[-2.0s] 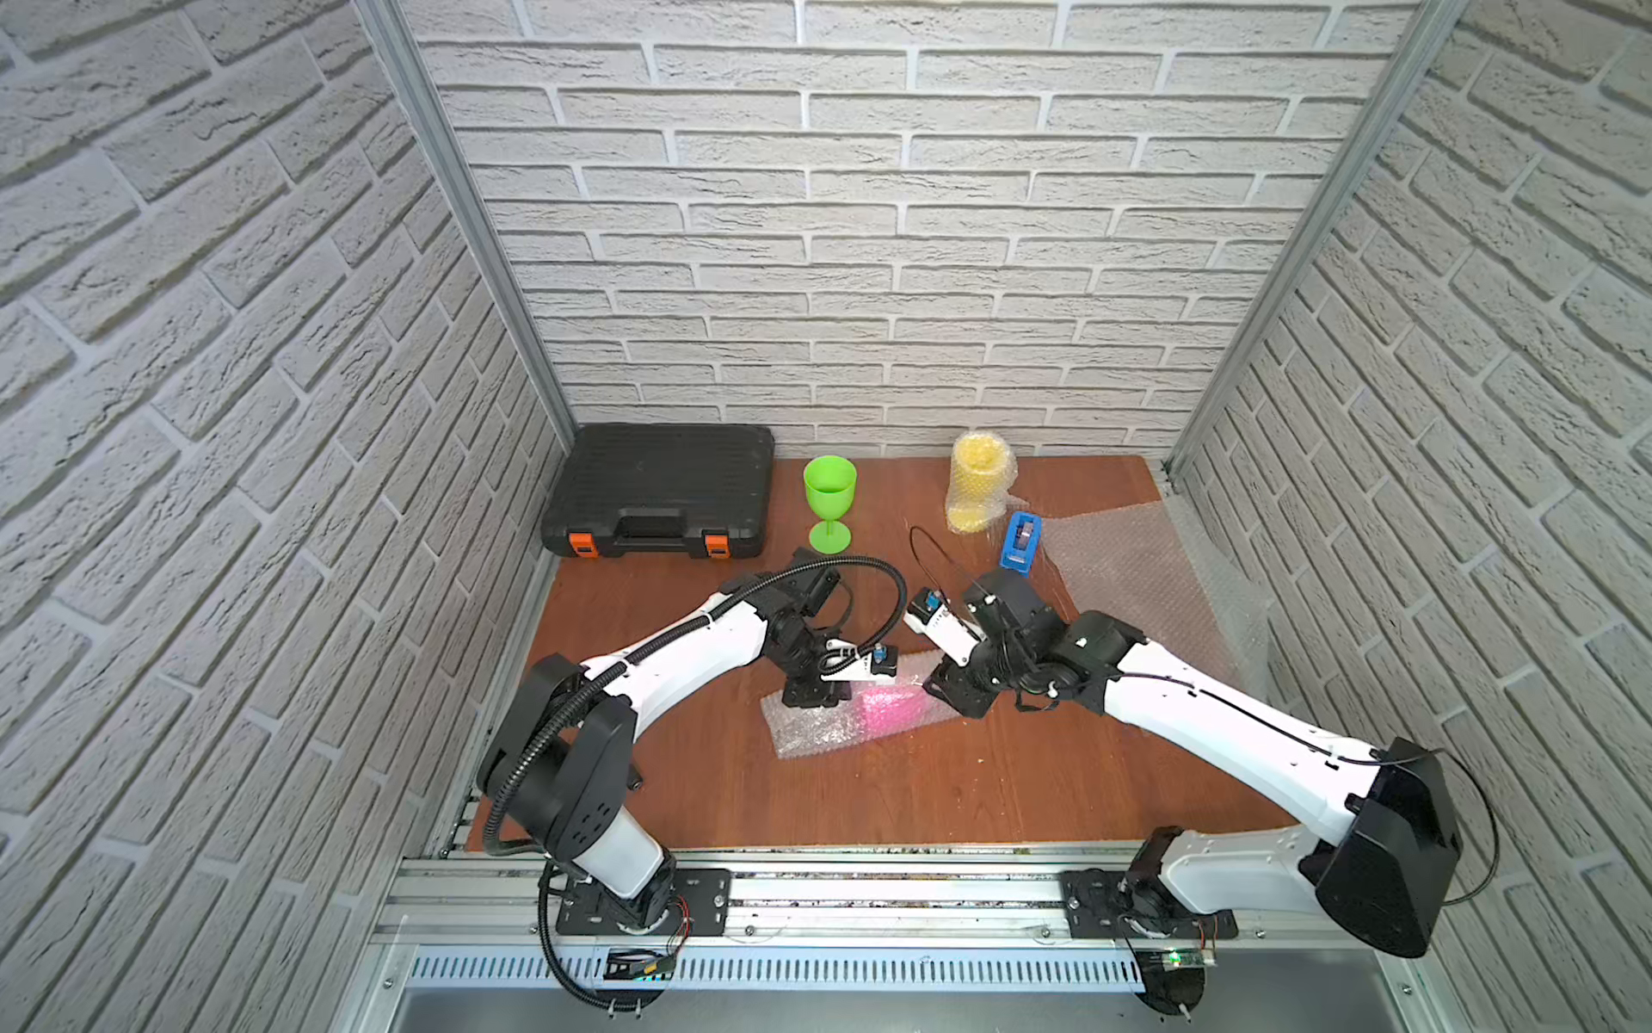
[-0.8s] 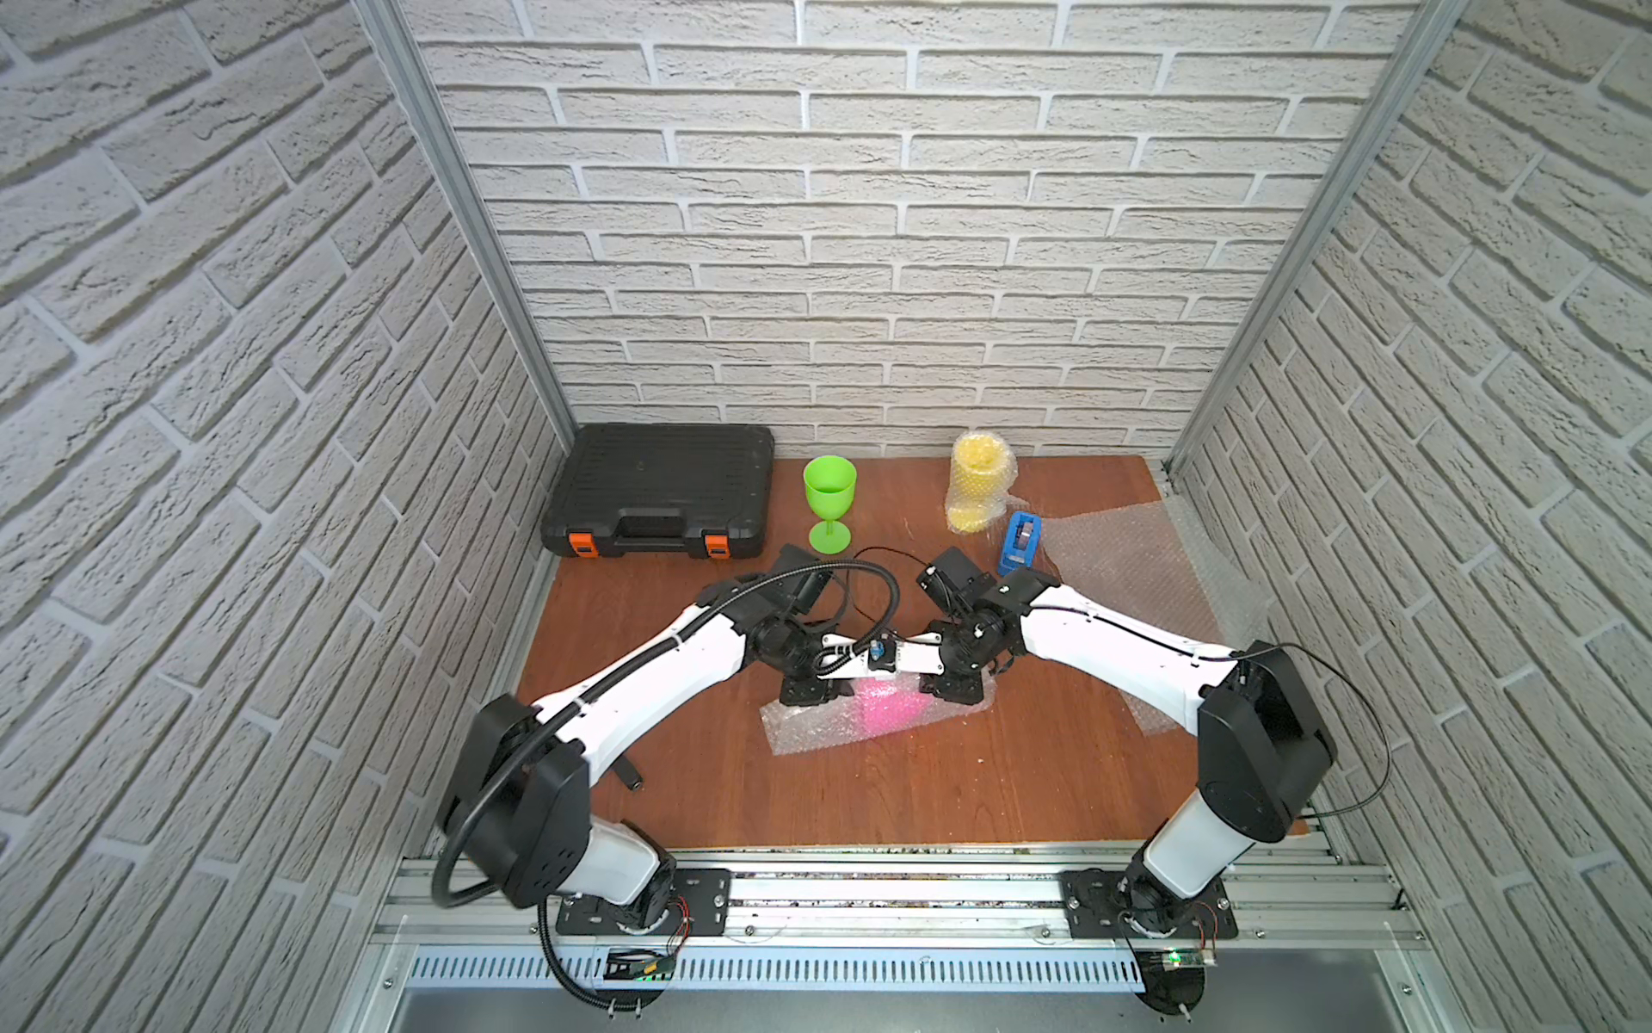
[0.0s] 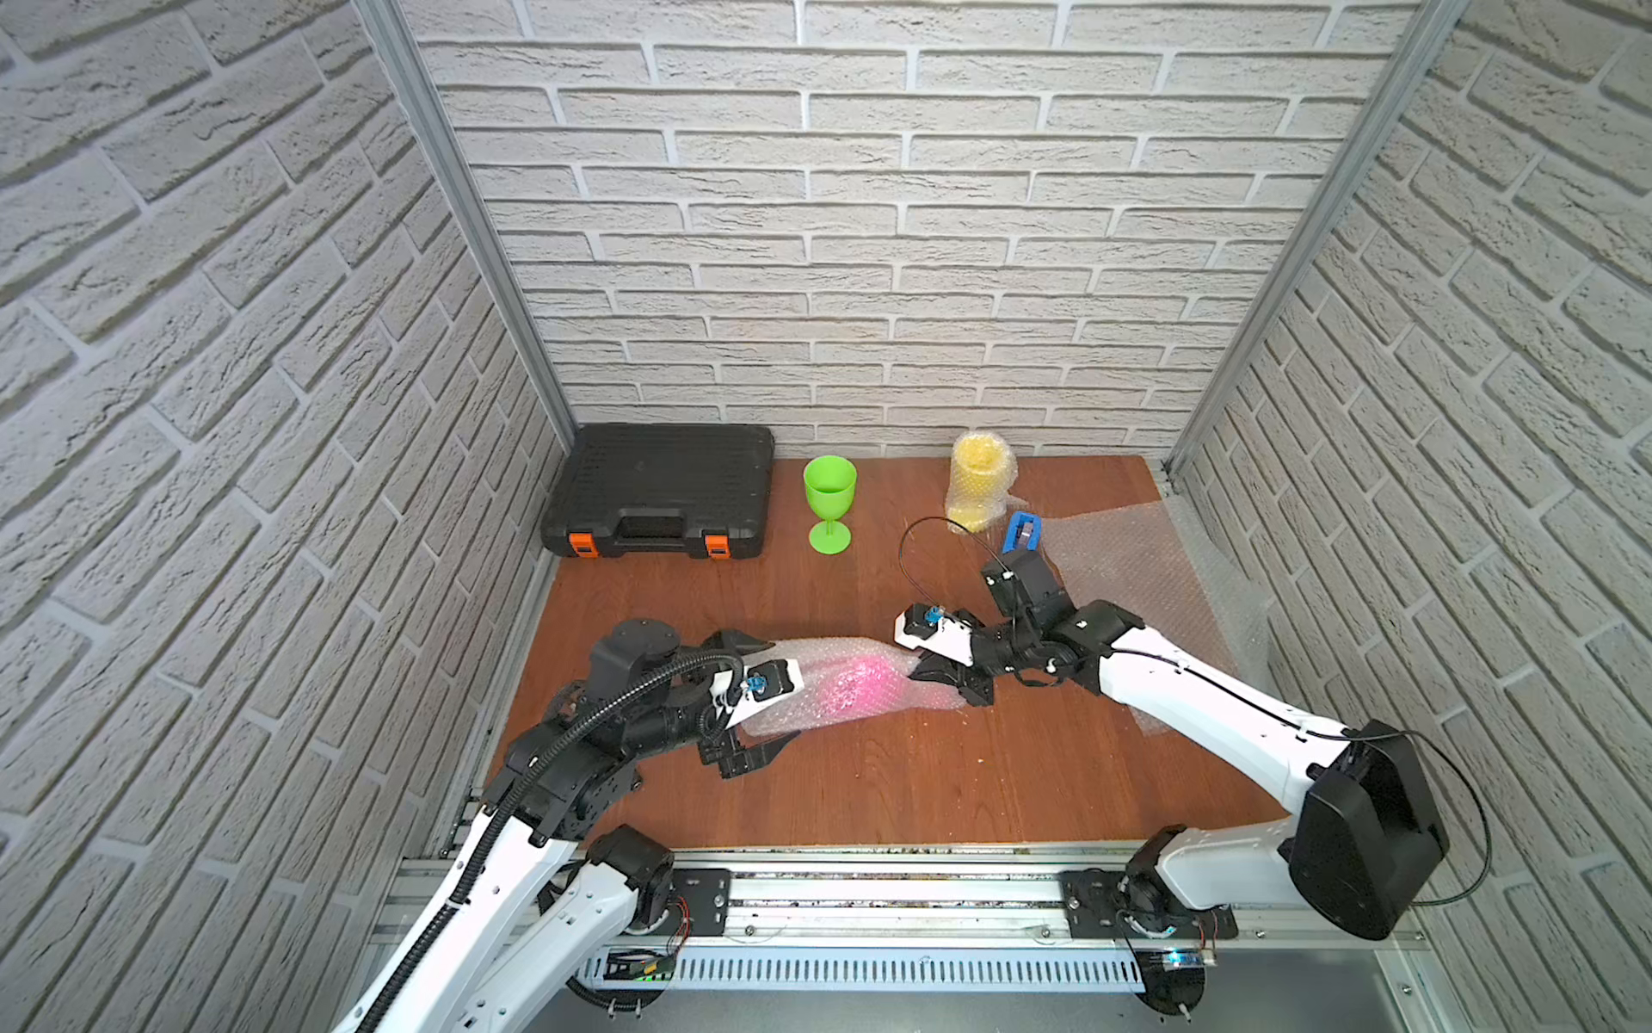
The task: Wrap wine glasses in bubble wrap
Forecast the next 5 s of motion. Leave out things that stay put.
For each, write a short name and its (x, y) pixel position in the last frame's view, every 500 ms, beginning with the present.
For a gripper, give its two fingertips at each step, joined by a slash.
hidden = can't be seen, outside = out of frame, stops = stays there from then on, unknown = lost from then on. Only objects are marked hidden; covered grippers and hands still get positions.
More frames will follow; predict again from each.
robot's left gripper: (773, 648)/(796, 727) (774, 670)/(783, 698) (792, 663)/(792, 664) (827, 667)/(827, 668) (843, 702)/(844, 702) (833, 674)/(840, 703) (840, 658)/(845, 673) (852, 698)/(852, 700) (840, 667)/(852, 695) (846, 640)/(858, 667) (875, 673)/(877, 678)
robot's right gripper: (909, 675)/(909, 674) (908, 677)/(908, 676) (867, 692)/(867, 691) (857, 703)/(857, 702) (862, 704)/(862, 703) (862, 700)/(862, 698) (863, 701)/(863, 700) (868, 702)/(869, 701) (873, 694)/(874, 693) stops

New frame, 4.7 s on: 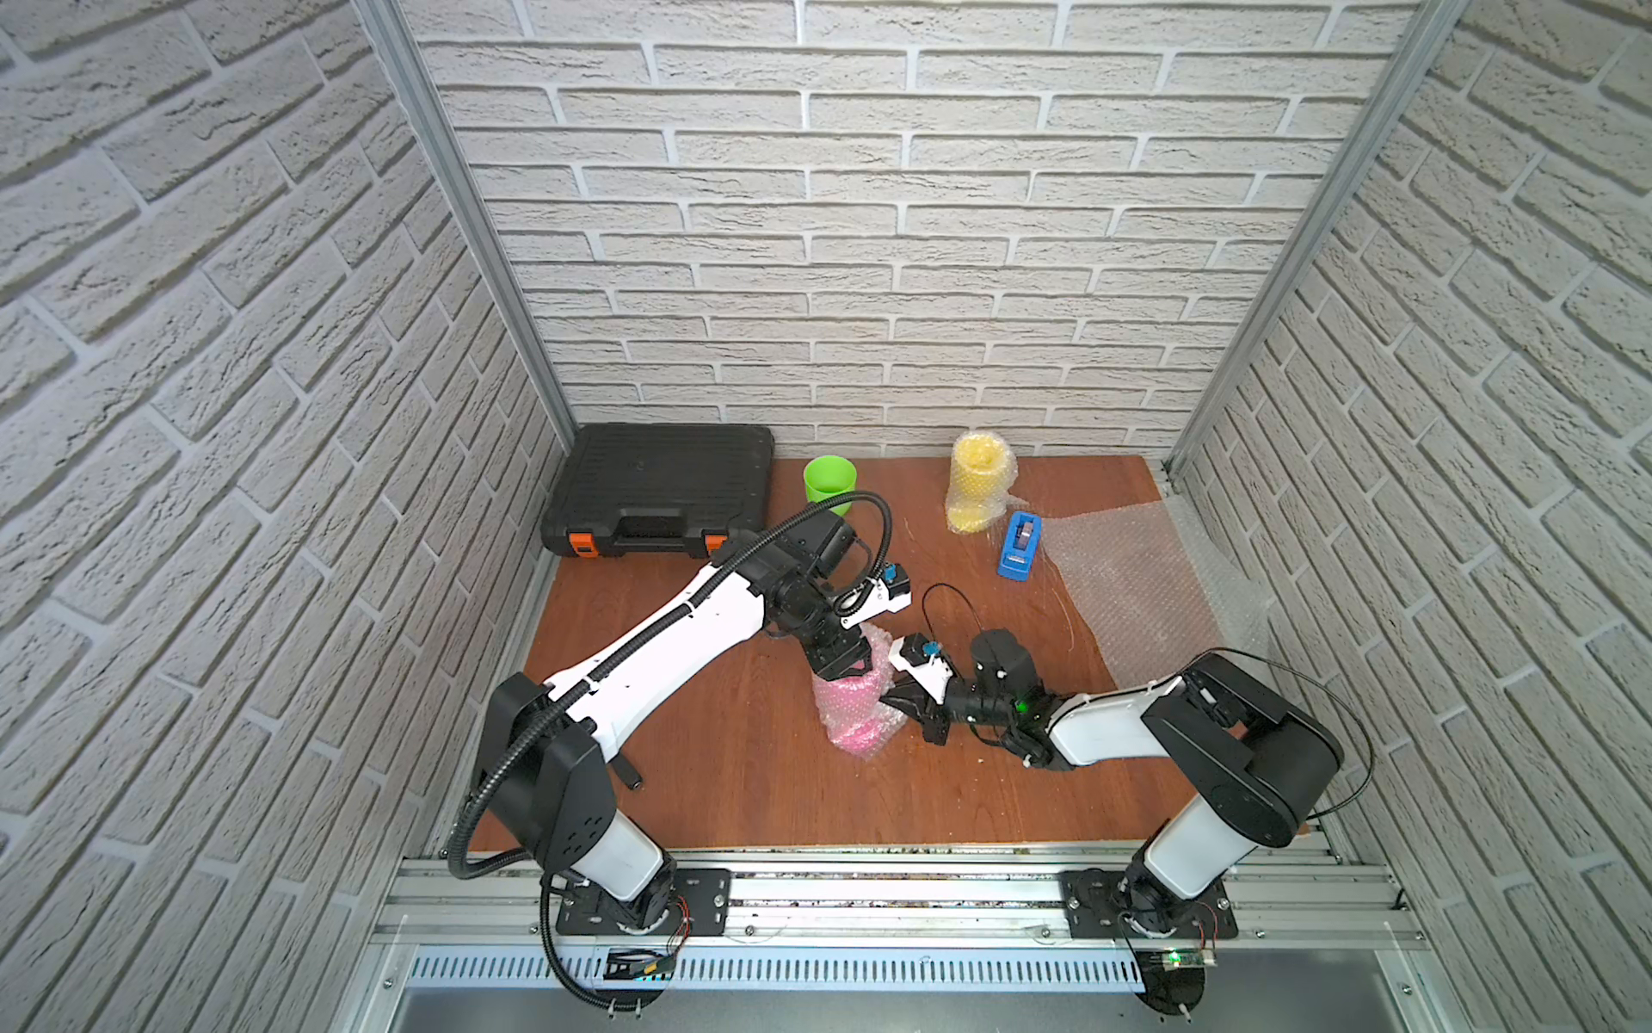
pink wine glass in bubble wrap: (857, 697) (862, 701) (867, 700) (870, 696) (872, 692) (873, 692) (865, 690) (855, 686) (859, 684) (861, 666) (883, 576)
robot's left gripper: (854, 645)/(868, 672) (873, 681)/(874, 684) (865, 665)/(877, 684) (848, 643)/(863, 664) (808, 655)/(833, 662) (832, 661)/(838, 661) (812, 654)/(815, 654) (819, 655)/(821, 656) (826, 652)/(829, 652) (814, 633)/(852, 640) (730, 579)/(787, 579)
robot's right gripper: (878, 697)/(878, 696) (882, 693)/(883, 692) (888, 687)/(888, 686) (891, 687)/(891, 686) (891, 689)/(892, 688) (891, 688)/(892, 687) (917, 669)/(929, 655) (887, 636)/(902, 634) (864, 639)/(883, 638) (891, 638)/(894, 637) (910, 545)/(913, 545)

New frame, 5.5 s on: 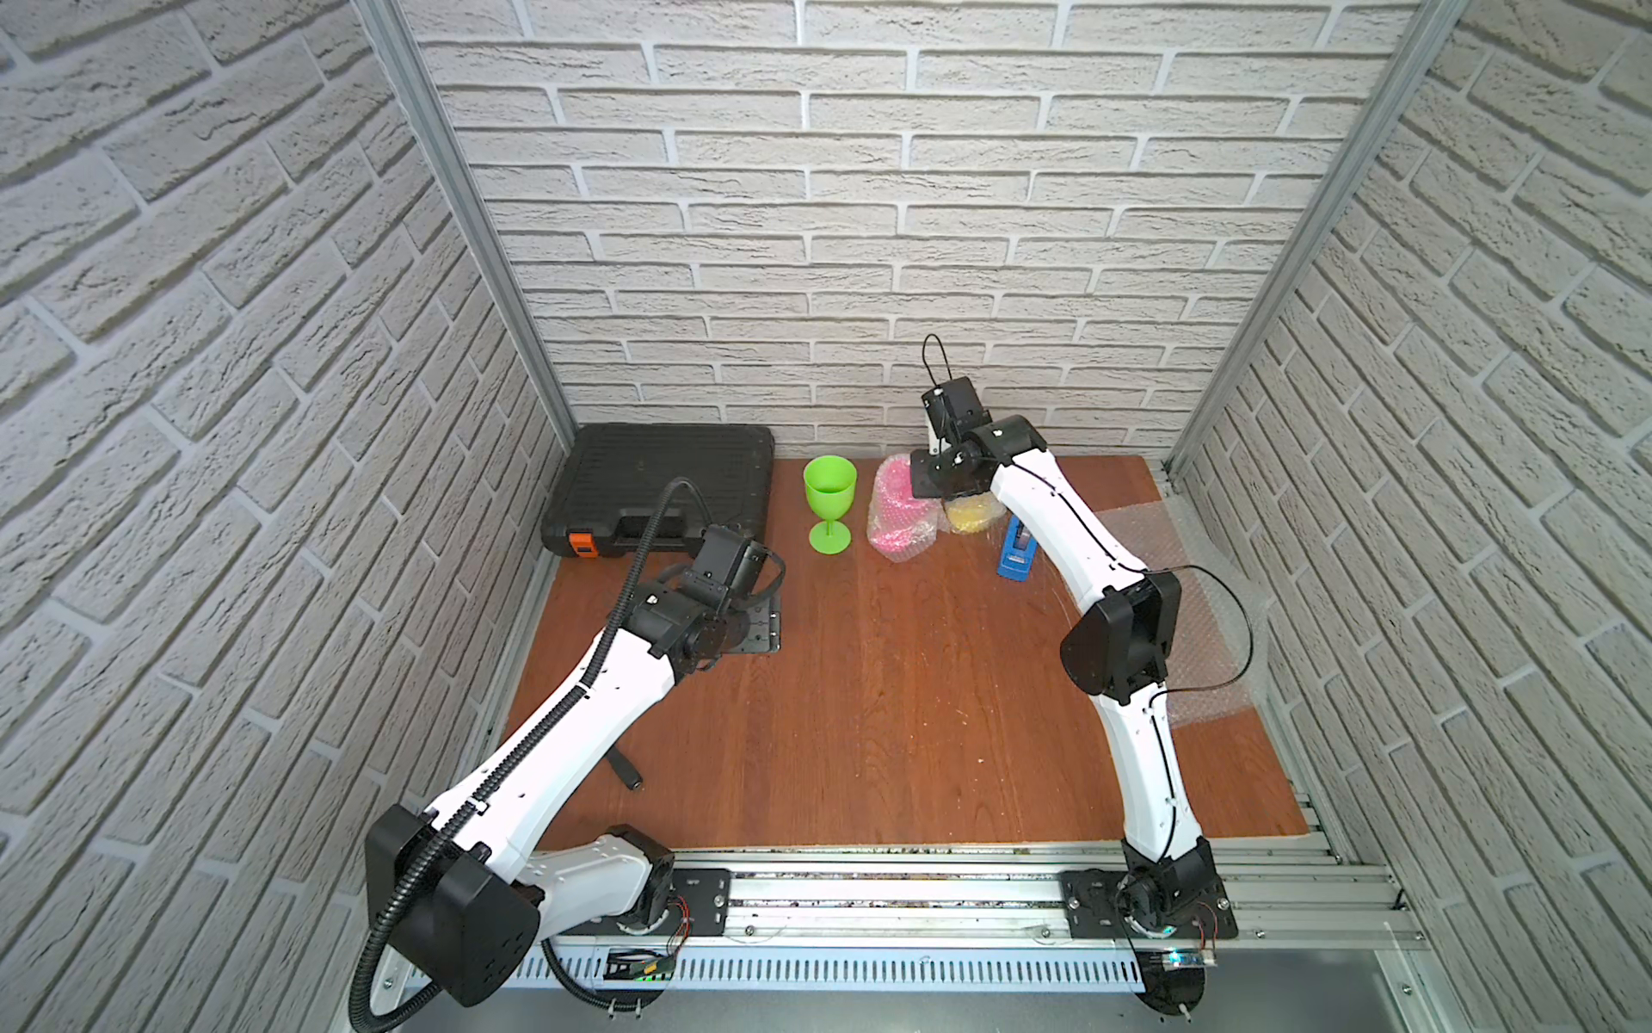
clear bubble wrap sheet: (1159, 604) (1159, 604) (1159, 604) (1159, 604) (1159, 604) (1159, 604) (1160, 613) (1096, 642) (950, 682) (891, 666) (893, 676)
robot's left gripper: (717, 621)/(769, 620) (727, 634)/(776, 630) (723, 634)/(773, 630) (698, 609)/(750, 610) (707, 593)/(755, 603) (718, 598)/(764, 608) (718, 598)/(763, 608) (711, 602)/(757, 606) (703, 605)/(750, 602) (703, 638)/(744, 628) (758, 657)/(786, 651)
robot's right gripper: (928, 481)/(931, 481) (932, 473)/(935, 473) (929, 449)/(944, 449) (995, 447)/(1012, 447) (1077, 549)/(1110, 555) (1059, 570)/(1085, 575) (1087, 583)/(1088, 583) (990, 590)/(991, 590) (849, 696)/(849, 696) (850, 759)/(849, 732) (884, 646)/(895, 633)

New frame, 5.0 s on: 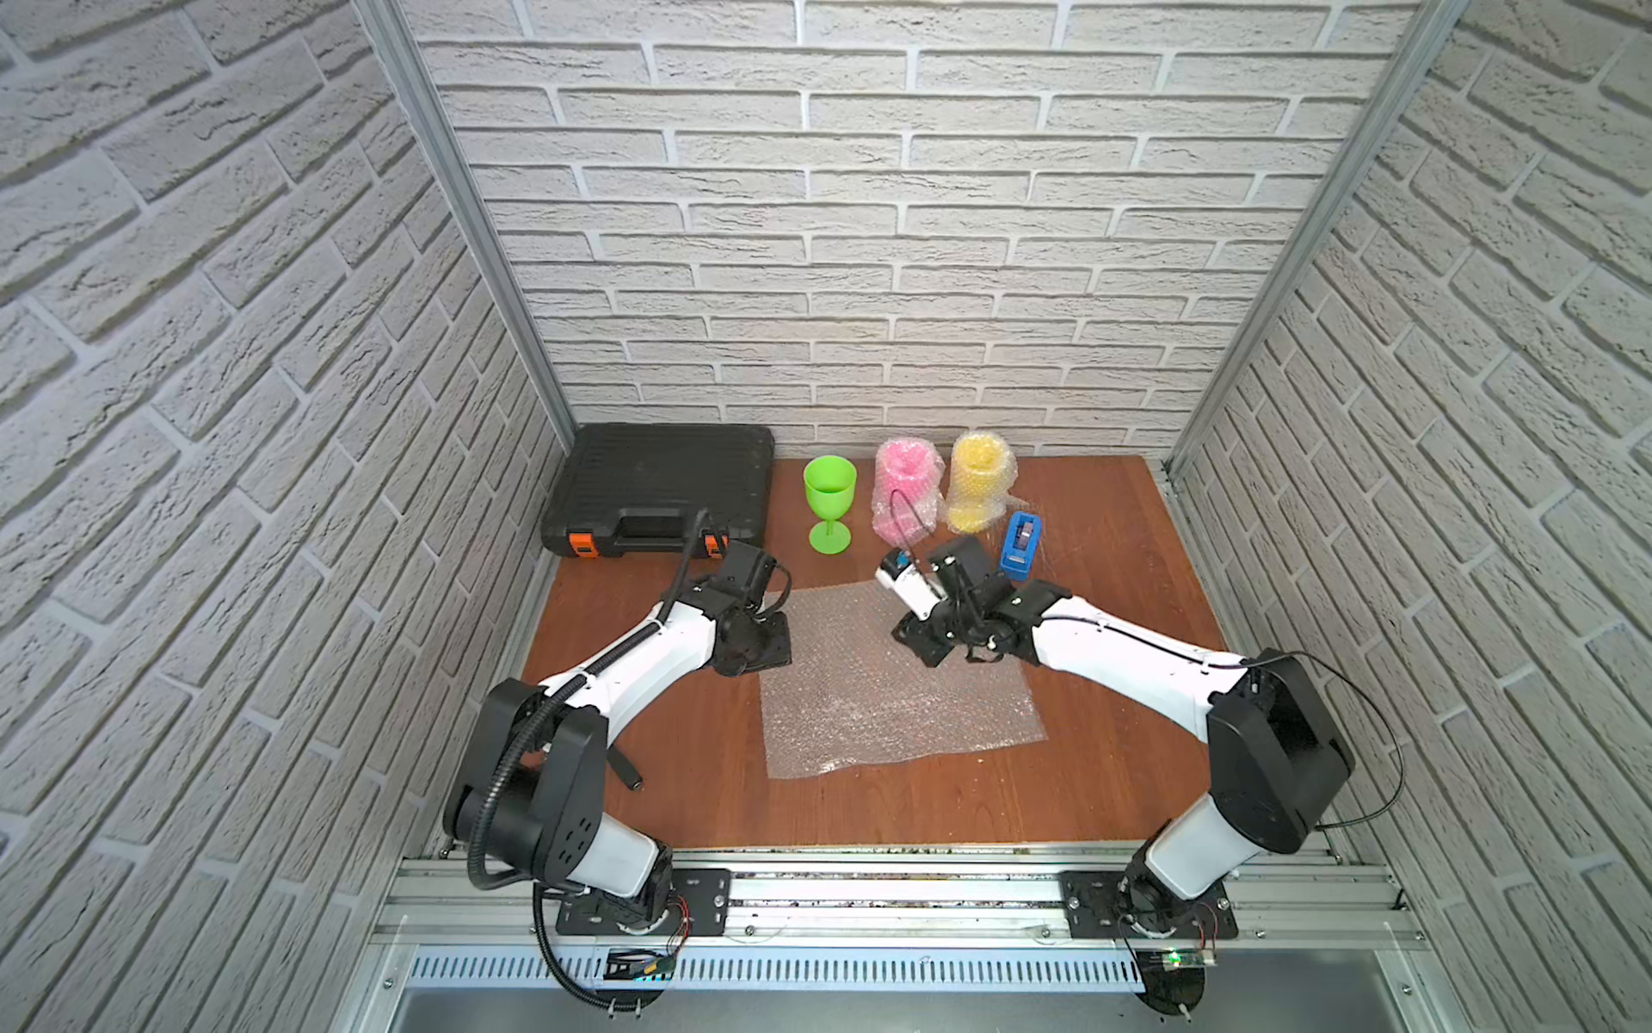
robot's left gripper: (761, 660)/(789, 654) (784, 681)/(802, 677) (787, 678)/(804, 675) (786, 690)/(802, 686) (802, 689)/(818, 685) (775, 656)/(807, 653) (707, 625)/(758, 618) (702, 639)/(756, 631) stops
robot's right gripper: (892, 637)/(903, 627) (948, 624)/(961, 624) (973, 656)/(988, 657) (965, 630)/(985, 629) (968, 617)/(988, 616) (943, 580)/(996, 575) (865, 562)/(908, 541) (805, 525)/(849, 503) (796, 503)/(841, 483) (795, 482)/(831, 467) (800, 488)/(833, 472)

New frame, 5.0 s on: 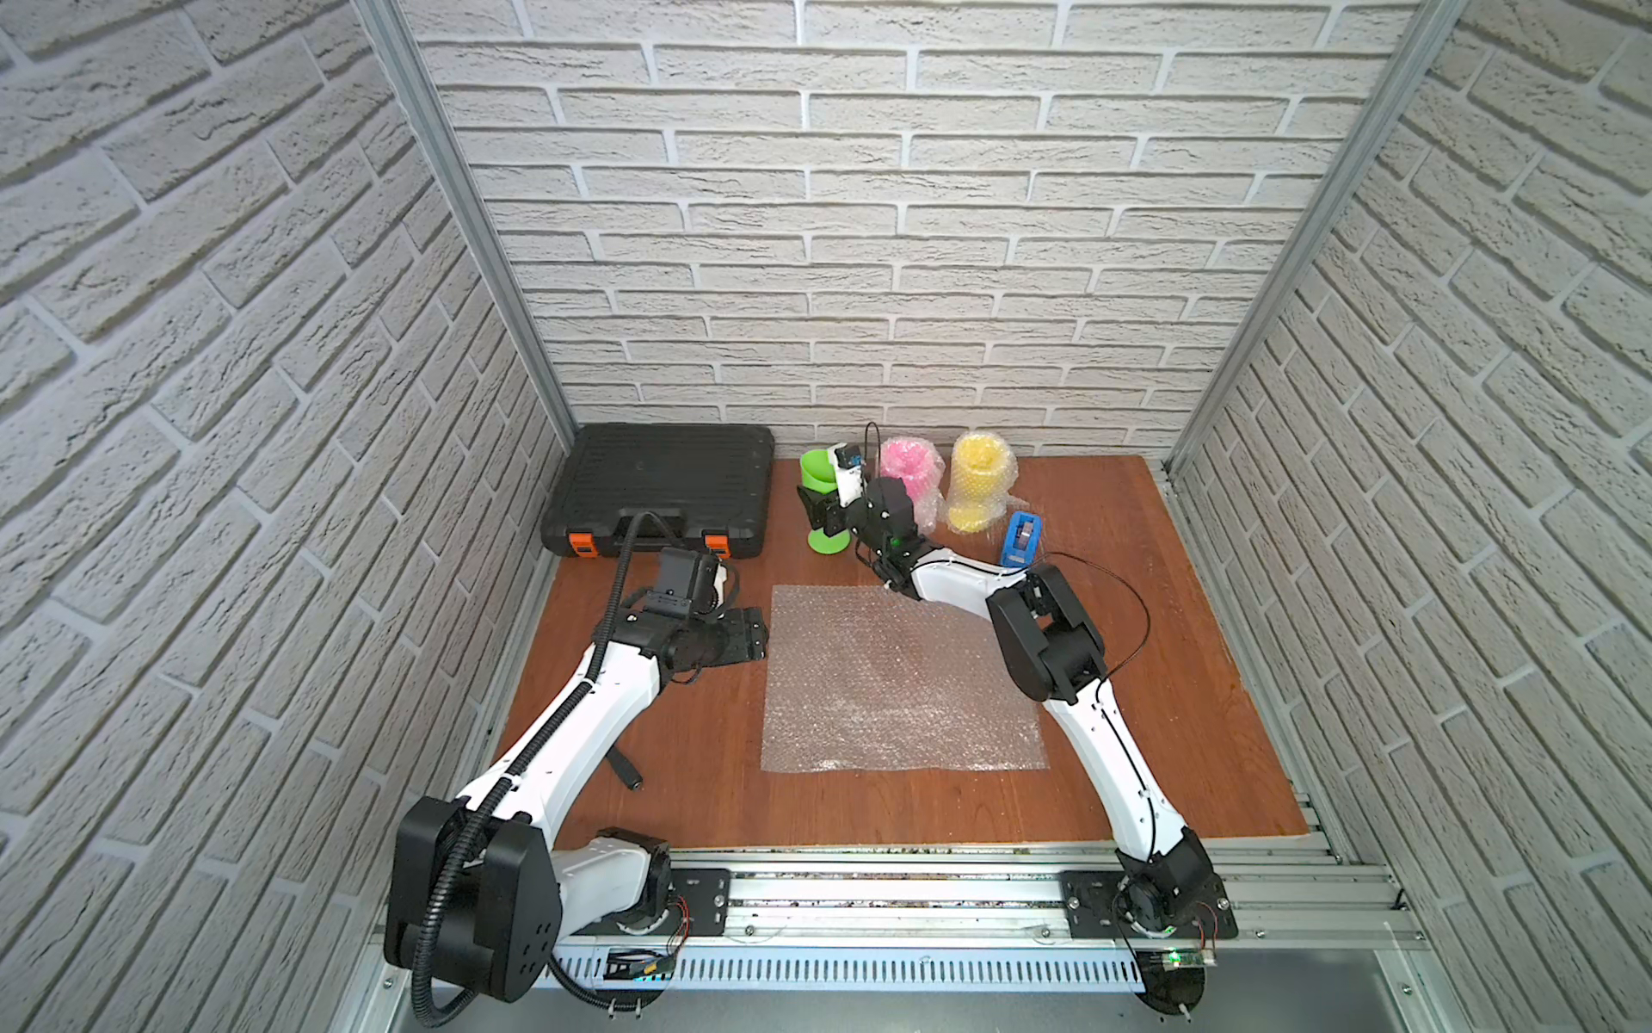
green wine glass: (826, 496) (838, 515) (842, 592) (829, 687) (826, 701) (825, 693) (824, 684) (839, 684) (859, 687) (872, 689) (872, 687)
robot's left gripper: (713, 644)/(764, 636) (720, 656)/(766, 646) (731, 691)/(764, 682) (752, 696)/(779, 689) (773, 689)/(780, 687) (777, 685)/(778, 685) (782, 678)/(782, 678) (795, 661)/(796, 661) (856, 648)/(857, 648) (889, 656)/(890, 656) (890, 656)/(890, 656)
robot's right gripper: (799, 486)/(832, 471) (806, 491)/(841, 475) (819, 567)/(852, 575) (797, 670)/(834, 681) (797, 670)/(836, 680) (792, 651)/(832, 660) (799, 644)/(849, 655) (889, 641)/(905, 646) (891, 665)/(898, 668) (896, 659)/(905, 663) (881, 633)/(890, 638)

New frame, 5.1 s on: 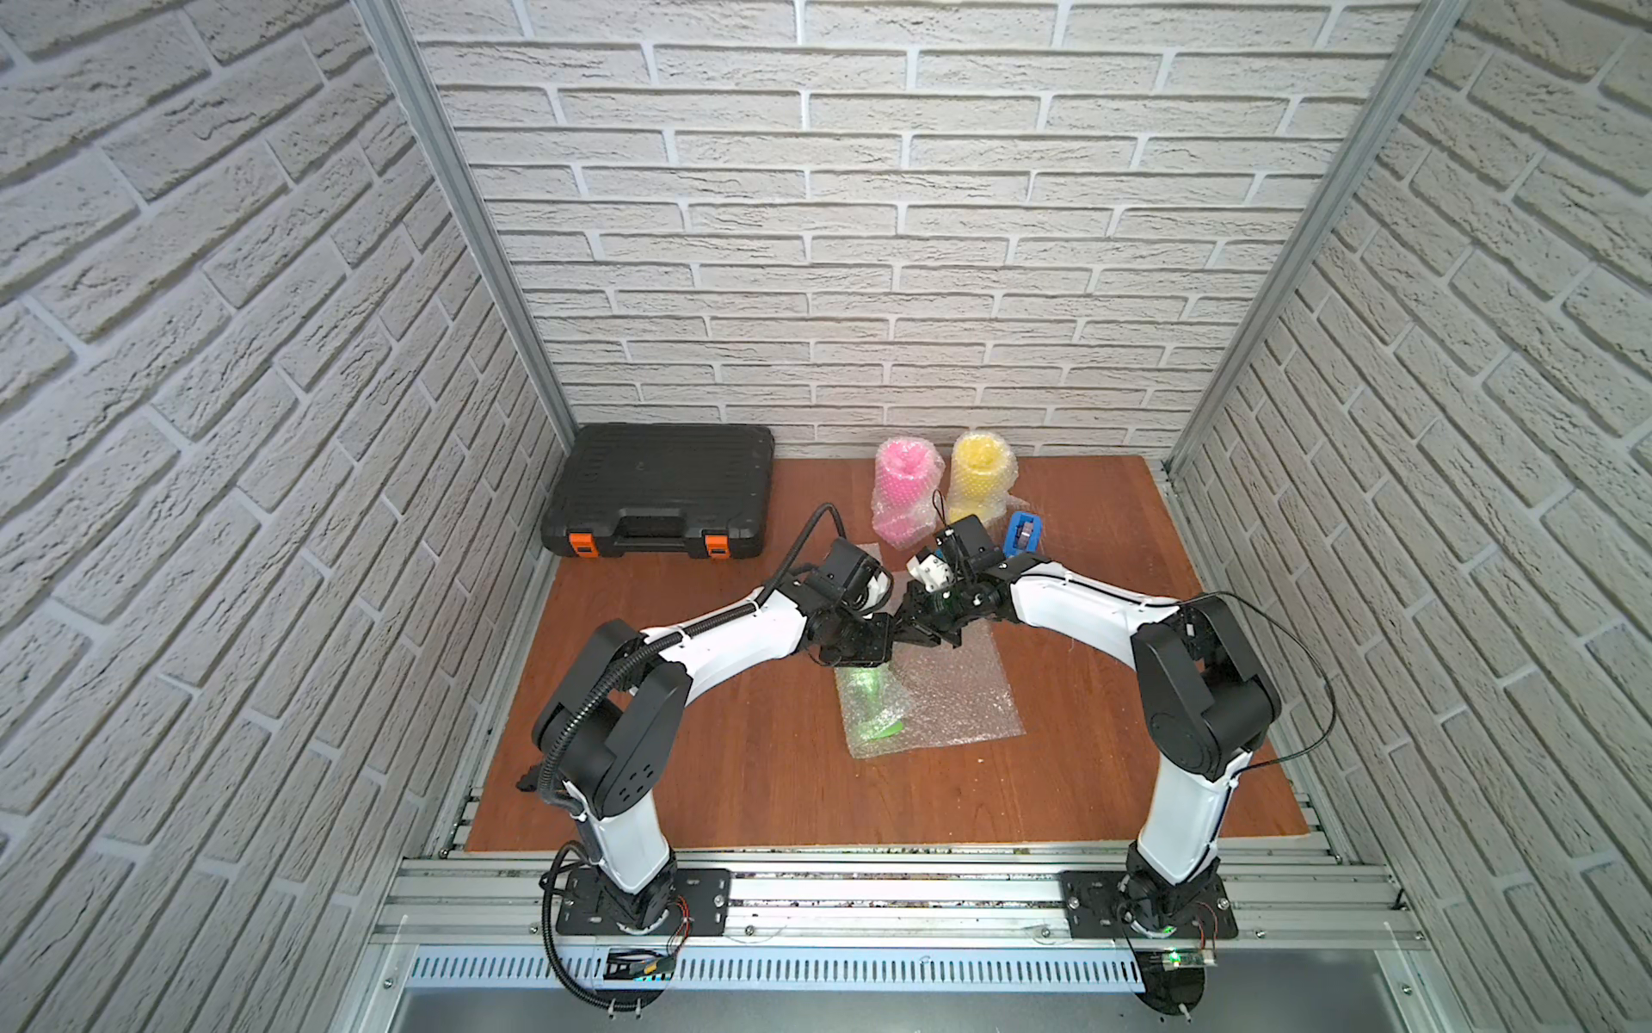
clear bubble wrap sheet: (921, 666) (892, 665) (891, 664) (882, 661) (867, 659) (861, 654) (861, 652) (866, 655) (867, 658) (874, 662) (880, 666)
green wine glass: (872, 687) (850, 674) (856, 672) (850, 670) (831, 675) (823, 676) (827, 675) (835, 679) (838, 683) (847, 684) (854, 684)
robot's left gripper: (889, 656)/(889, 656) (847, 643)/(892, 644) (829, 621)/(886, 636) (839, 639)/(890, 647) (821, 654)/(863, 647) (817, 652)/(851, 639) (817, 651)/(854, 641) (825, 652)/(867, 652) (816, 657)/(871, 659) (826, 642)/(881, 640) (837, 642)/(887, 634)
robot's right gripper: (883, 634)/(887, 636) (889, 644)/(889, 644) (899, 652)/(900, 652) (908, 652)/(909, 653) (898, 641)/(909, 647) (849, 682)/(853, 684) (858, 716)/(861, 717) (882, 654)/(893, 661) (872, 619)/(889, 631) (886, 633)/(903, 645) (887, 640)/(908, 655)

